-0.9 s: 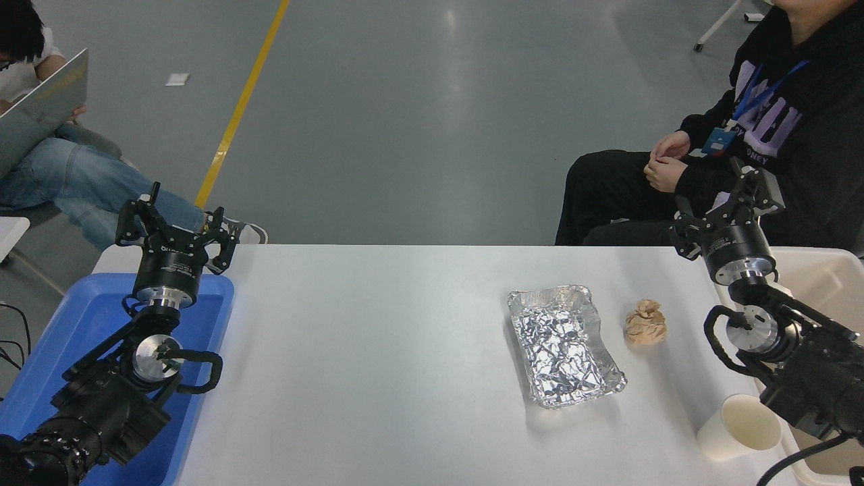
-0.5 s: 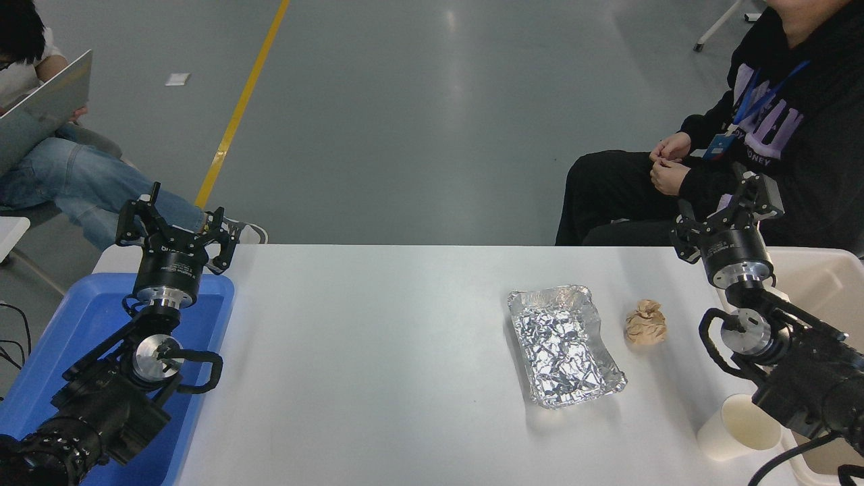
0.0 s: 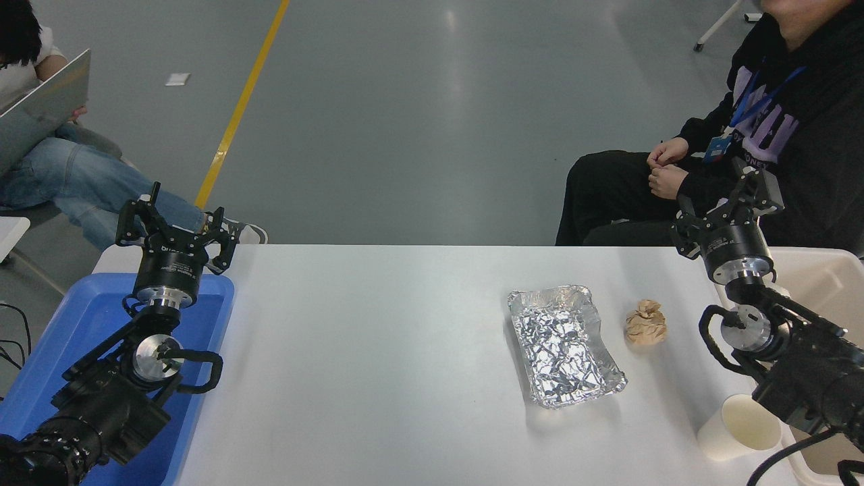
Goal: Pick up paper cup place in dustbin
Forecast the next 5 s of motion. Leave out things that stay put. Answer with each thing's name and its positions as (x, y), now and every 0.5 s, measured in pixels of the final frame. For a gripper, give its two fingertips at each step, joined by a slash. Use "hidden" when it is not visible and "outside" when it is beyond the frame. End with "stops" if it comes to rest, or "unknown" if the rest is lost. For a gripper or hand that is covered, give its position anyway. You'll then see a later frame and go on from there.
robot's right gripper: (730, 160)/(681, 195) (708, 167)/(665, 205) (690, 156)/(676, 205) (667, 162)/(678, 216) (644, 230)/(699, 256) (714, 229)/(792, 236) (752, 262)/(834, 273) (770, 358)/(847, 381) (764, 419)/(838, 446) (756, 426)/(806, 447) (774, 438)/(774, 438)

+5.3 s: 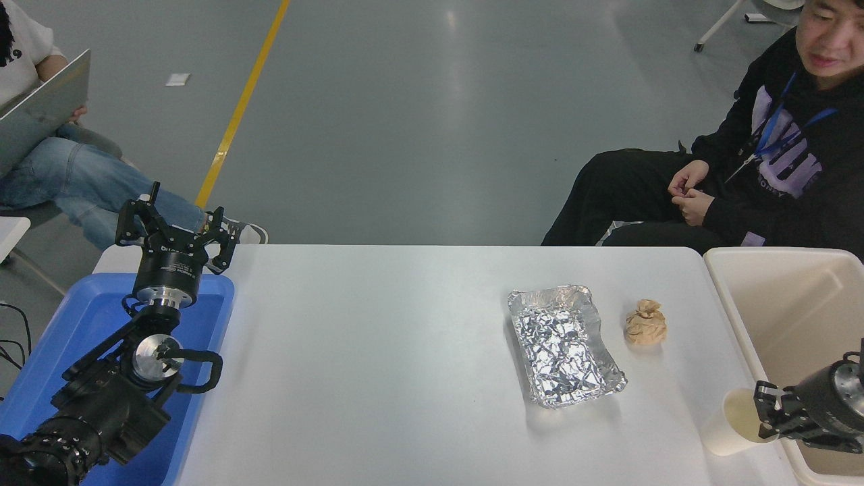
white paper cup: (741, 421) (753, 371) (763, 288) (779, 230) (846, 278) (857, 304) (855, 324) (797, 375) hidden hidden hidden
robot's right gripper: (770, 437)/(770, 437) (788, 399)/(788, 399) (799, 286)/(799, 286) (820, 244)/(820, 244) outside outside outside outside (847, 303)/outside (793, 298)/outside (729, 258)/(805, 273)

